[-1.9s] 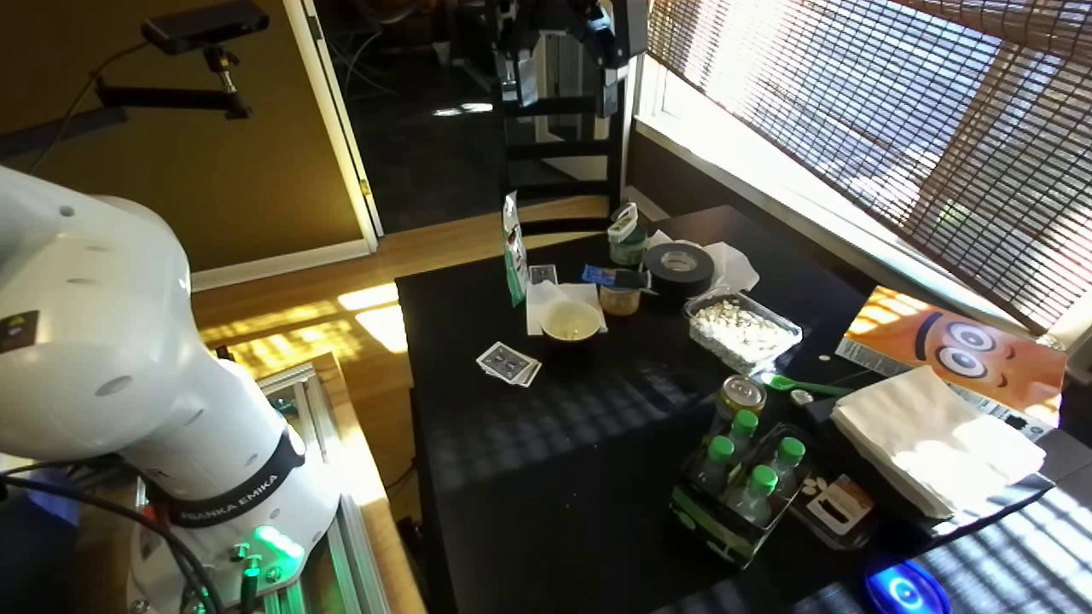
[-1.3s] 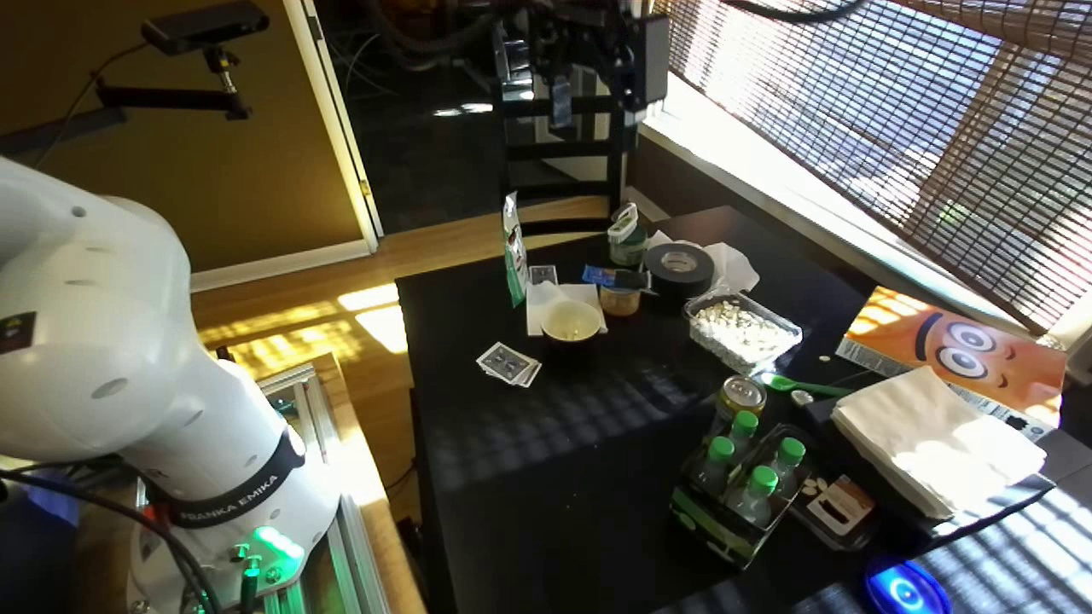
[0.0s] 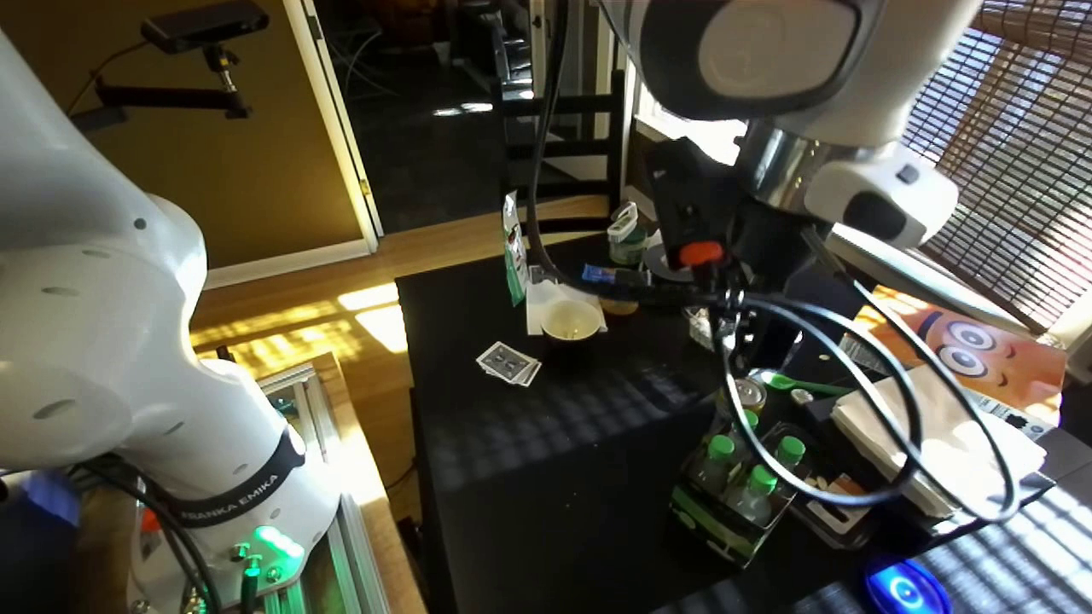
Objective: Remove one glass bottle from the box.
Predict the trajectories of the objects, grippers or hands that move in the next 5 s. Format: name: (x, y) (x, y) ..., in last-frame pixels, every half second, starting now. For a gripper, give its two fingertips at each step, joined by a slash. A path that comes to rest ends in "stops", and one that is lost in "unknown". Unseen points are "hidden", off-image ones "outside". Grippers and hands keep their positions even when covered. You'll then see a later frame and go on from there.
glass bottle with green cap: (747, 513) (747, 513) (747, 513) (747, 513) (747, 513) (747, 513) (747, 513) (749, 505) (768, 473) (770, 397) (695, 327)
gripper: (734, 377)/(713, 312) (742, 447)/(748, 378) (742, 458)/(750, 391) (759, 478)/(771, 415) (756, 508)/(776, 445) (765, 511)/(782, 461) (757, 511)/(771, 471) (756, 496)/(763, 477) (786, 463)/(790, 441) (798, 364)/(796, 342) (708, 277)/(699, 263)

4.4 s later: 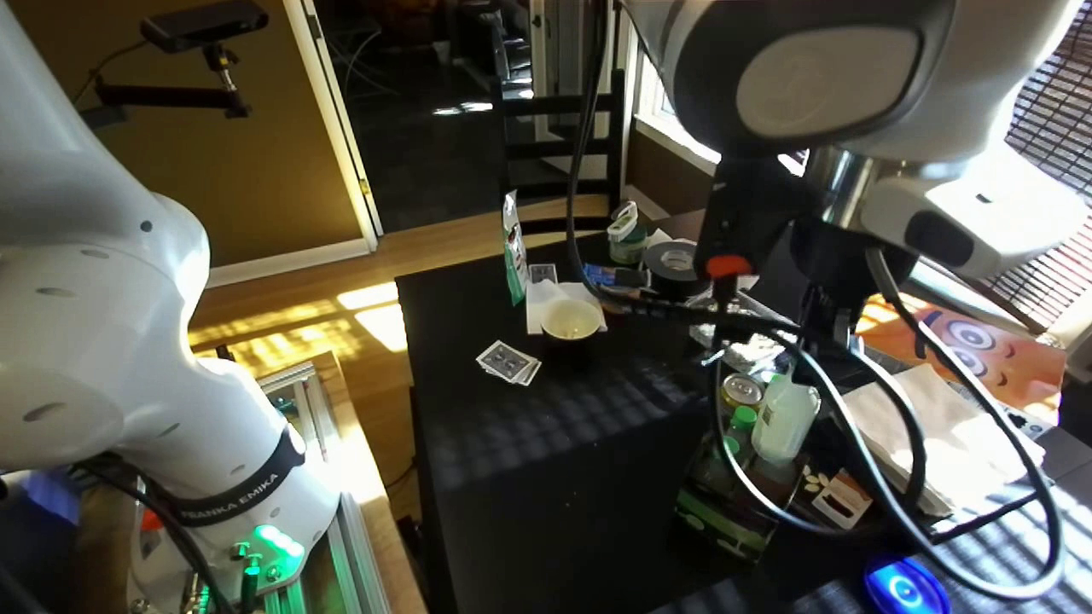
glass bottle with green cap: (787, 413) (704, 333) (675, 326) (650, 324) (642, 321) (667, 318) (696, 329) (724, 358) (739, 368) stops
gripper: (806, 386)/(806, 363) (729, 287)/(722, 272) (649, 280)/(639, 268) (649, 292)/(639, 280) (654, 296)/(645, 284) (689, 289)/(681, 277) (712, 305)/(706, 293) (746, 341)/(742, 327) (759, 350)/(756, 336) (771, 351)/(770, 338) (765, 355)/(765, 343)

